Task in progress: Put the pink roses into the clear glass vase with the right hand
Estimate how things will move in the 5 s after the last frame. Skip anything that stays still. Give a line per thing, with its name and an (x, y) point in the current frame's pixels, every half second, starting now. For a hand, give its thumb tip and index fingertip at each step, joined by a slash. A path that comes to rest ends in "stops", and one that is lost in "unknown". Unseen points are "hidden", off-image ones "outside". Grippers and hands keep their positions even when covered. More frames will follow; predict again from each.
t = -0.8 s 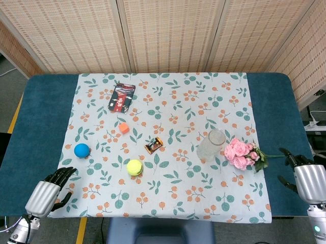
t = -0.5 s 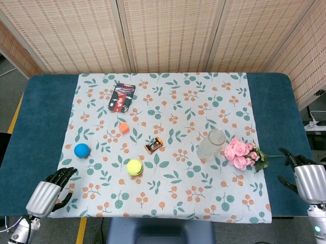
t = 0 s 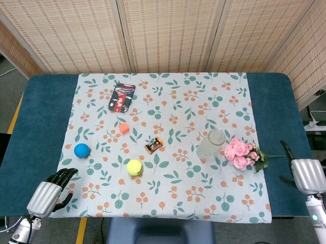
pink rose bouquet: (247, 155) (247, 155) (246, 160) (245, 162) (244, 163) (238, 150) (233, 138) (232, 136) (233, 131) (228, 128) (221, 129)
right robot hand: (280, 177)/(282, 141) (266, 168)/(264, 142) (257, 169)/(255, 148) (256, 169)/(252, 150) (256, 170)/(250, 149) (245, 164)/(241, 142) (236, 159)/(235, 137) (235, 157)/(234, 136) (234, 151)/(233, 132) (229, 148)/(229, 130) (231, 152)/(231, 130)

